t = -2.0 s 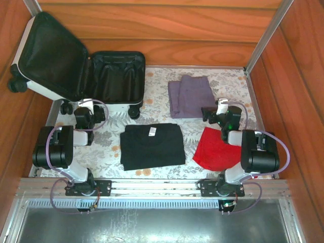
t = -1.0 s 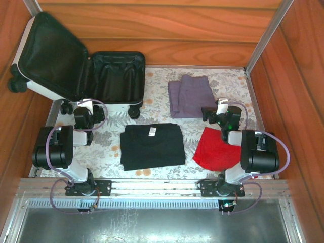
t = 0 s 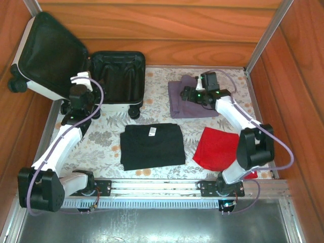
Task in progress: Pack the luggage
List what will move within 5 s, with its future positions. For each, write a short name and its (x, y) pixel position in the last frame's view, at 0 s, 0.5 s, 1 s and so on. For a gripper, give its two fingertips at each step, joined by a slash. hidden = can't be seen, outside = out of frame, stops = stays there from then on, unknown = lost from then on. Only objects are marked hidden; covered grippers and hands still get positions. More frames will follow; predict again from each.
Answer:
black folded shirt: (152, 146) (152, 146) (152, 146) (152, 146) (160, 142) (163, 140) (163, 140) (164, 140) (165, 140) (169, 139) (169, 139)
robot's left gripper: (84, 83)/(103, 80) (109, 104)/(125, 101) (93, 132)/(107, 121) (102, 139)/(116, 129) (105, 142)/(119, 132) (103, 141)/(117, 131) (97, 149)/(107, 135) (96, 152)/(104, 137) (97, 152)/(105, 137) (110, 149)/(118, 136) (123, 147)/(133, 134)
robot's right gripper: (182, 94)/(196, 98) (176, 112)/(190, 114) (156, 126)/(169, 126) (171, 135)/(177, 135) (183, 132)/(186, 133) (171, 126)/(186, 123) (133, 154)/(148, 145) (133, 158)/(145, 150) (141, 153)/(143, 152) (149, 147)/(150, 146) (148, 147)/(150, 146)

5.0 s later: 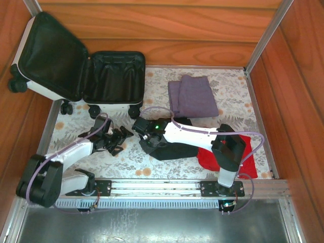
black folded shirt: (169, 139) (169, 139) (169, 138) (169, 138) (160, 128) (153, 101) (151, 69) (136, 56) (130, 55) (125, 55) (120, 60)
robot's left gripper: (123, 147)/(133, 134) (131, 137)/(140, 124) (140, 138)/(149, 126) (147, 132)/(147, 131) (150, 114)/(150, 114) (154, 87)/(155, 87) (149, 54)/(150, 54) (136, 41)/(136, 40) (119, 33)/(120, 33) (113, 32)/(113, 31) (109, 31)/(109, 30)
robot's right gripper: (148, 147)/(150, 146) (147, 147)/(149, 146) (147, 146)/(148, 145) (146, 146)/(151, 143) (174, 125)/(189, 121) (199, 125)/(214, 125) (198, 127)/(212, 128) (196, 129)/(210, 130) (192, 130)/(206, 129) (190, 129)/(204, 128) (189, 129)/(203, 128)

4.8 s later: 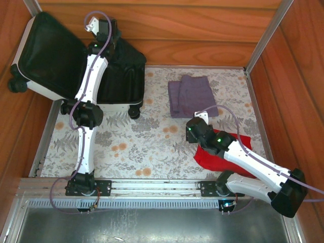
black folded shirt: (122, 56) (116, 67) (112, 75) (110, 80) stops
robot's left gripper: (109, 31)/(110, 30) (110, 42)/(110, 41) (106, 59)/(106, 57) (89, 93)/(99, 77) (89, 61)/(109, 57) (121, 72)/(135, 73) (120, 68)/(132, 70) (123, 67)/(132, 69) (122, 70)/(131, 73) (128, 71)/(131, 72) (126, 67)/(126, 67)
robot's right gripper: (189, 129)/(203, 128) (188, 129)/(202, 128) (185, 130)/(200, 129) (178, 130)/(194, 128) (178, 127)/(193, 125) (186, 123)/(201, 123) (188, 127)/(202, 128) (187, 129)/(202, 130) (187, 129)/(202, 130) (190, 131)/(204, 133) (192, 133)/(206, 135)

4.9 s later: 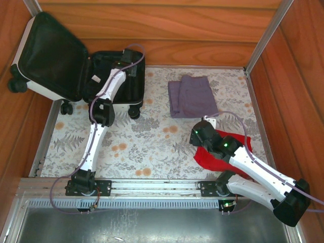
robot's left gripper: (127, 69)/(127, 69) (128, 60)/(128, 60) (129, 58)/(135, 56) (118, 62)/(134, 61) (103, 86)/(115, 85) (99, 91)/(117, 87) (110, 111)/(126, 108) (114, 121)/(129, 118) (124, 124)/(140, 120) (142, 124)/(157, 119) (152, 125)/(165, 118)
robot's right gripper: (192, 133)/(206, 135) (193, 133)/(207, 135) (193, 133)/(207, 135) (193, 134)/(208, 136) (189, 129)/(204, 129) (178, 112)/(193, 110) (175, 119)/(185, 117) (160, 112)/(169, 111) (193, 106)/(207, 109) (207, 112)/(216, 118) (204, 116)/(212, 121)

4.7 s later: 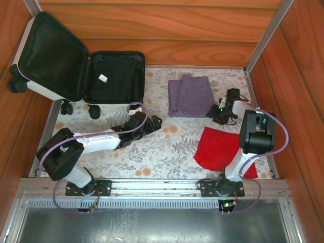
purple folded cloth: (191, 97) (191, 98) (191, 98) (190, 101) (183, 101) (183, 101) (182, 102) (181, 103) (180, 105) (181, 108) (182, 110)
robot's left gripper: (147, 126)/(161, 120) (153, 125)/(166, 118) (154, 126)/(166, 119) (155, 126)/(167, 120) (144, 125)/(156, 117) (141, 125)/(152, 117) (140, 127)/(151, 118) (144, 126)/(153, 116) (153, 122)/(161, 111) (162, 118)/(169, 108) (167, 118)/(172, 110)
robot's right gripper: (206, 116)/(212, 120) (207, 114)/(217, 119) (209, 107)/(217, 111) (207, 118)/(208, 118) (183, 124)/(191, 126) (180, 125)/(191, 120) (180, 126)/(190, 119) (184, 121)/(184, 121) (179, 124)/(179, 124) stops

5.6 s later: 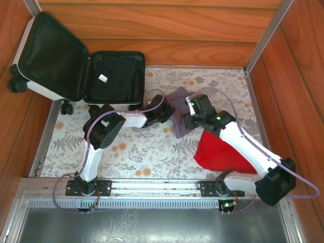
purple folded cloth: (183, 111) (178, 99) (163, 82) (141, 60) (130, 59) (126, 54) (127, 51) (128, 49) (129, 50) (131, 52) (129, 60)
robot's left gripper: (173, 110)/(174, 108) (172, 90)/(173, 89) (161, 72)/(162, 71) (137, 44)/(138, 43) (122, 45)/(123, 43) (118, 39)/(119, 38) (119, 36)/(120, 35) (119, 33)/(120, 32) (122, 31)/(123, 29) (123, 38)/(124, 37) (119, 54)/(120, 51)
robot's right gripper: (184, 119)/(195, 115) (201, 114)/(215, 114) (201, 115)/(215, 115) (200, 115)/(214, 116) (199, 119)/(213, 118) (197, 122)/(210, 122) (194, 123)/(207, 123) (194, 124)/(208, 124) stops

